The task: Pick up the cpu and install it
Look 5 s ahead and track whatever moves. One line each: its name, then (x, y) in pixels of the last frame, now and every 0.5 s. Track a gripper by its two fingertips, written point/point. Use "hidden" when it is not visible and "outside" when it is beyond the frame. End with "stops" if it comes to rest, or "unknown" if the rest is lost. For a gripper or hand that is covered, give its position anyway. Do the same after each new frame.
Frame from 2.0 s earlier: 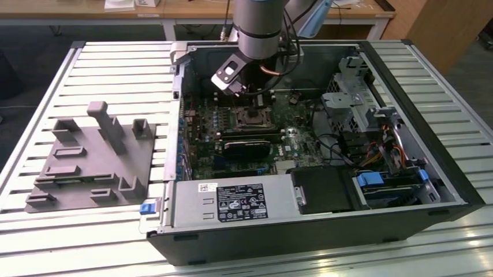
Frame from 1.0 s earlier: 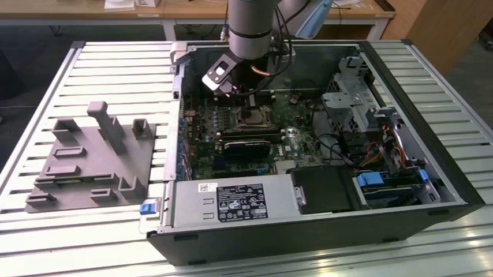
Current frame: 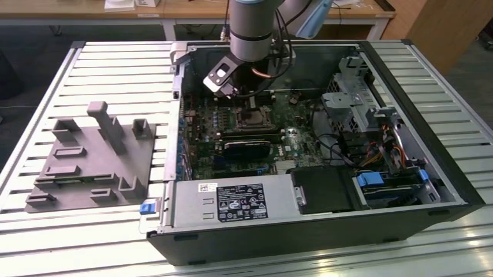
gripper: (247, 121)/(247, 121) (249, 120)/(249, 120) (249, 117)/(249, 117) (250, 117)/(250, 117) (251, 117)/(250, 117) (251, 117)/(251, 117) (251, 116)/(251, 116) (252, 113)/(252, 113) (252, 107)/(252, 107) (253, 102)/(253, 101) (253, 99)/(253, 99)

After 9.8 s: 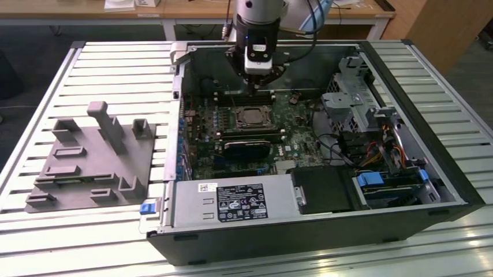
gripper: (252, 98)/(252, 98) (252, 98)/(252, 98) (252, 98)/(252, 98) (250, 99)/(250, 99) (247, 99)/(247, 99) (247, 99)/(246, 99) (246, 100)/(245, 100) (243, 100)/(242, 100) (242, 100)/(242, 100) (241, 100)/(241, 100) (235, 101)/(235, 101)

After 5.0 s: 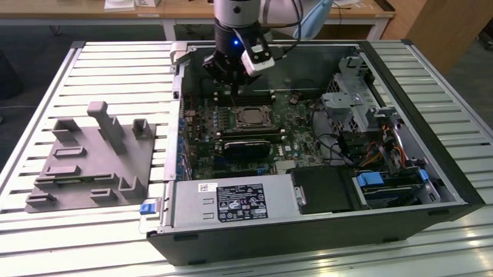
gripper: (235, 101)/(235, 101) (231, 101)/(231, 101) (230, 101)/(230, 101) (229, 100)/(229, 100) (227, 100)/(227, 100) (226, 99)/(226, 99) (224, 98)/(224, 98) (223, 96)/(223, 96) (225, 96)/(224, 96) (230, 95)/(230, 95) (238, 95)/(237, 95)

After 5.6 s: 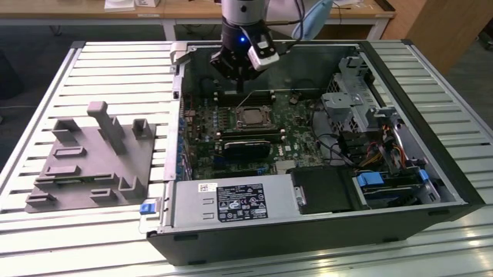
gripper: (240, 95)/(240, 95) (242, 97)/(242, 97) (246, 98)/(246, 98) (248, 100)/(248, 100) (251, 100)/(251, 100) (252, 101)/(252, 101) (252, 101)/(252, 101) stops

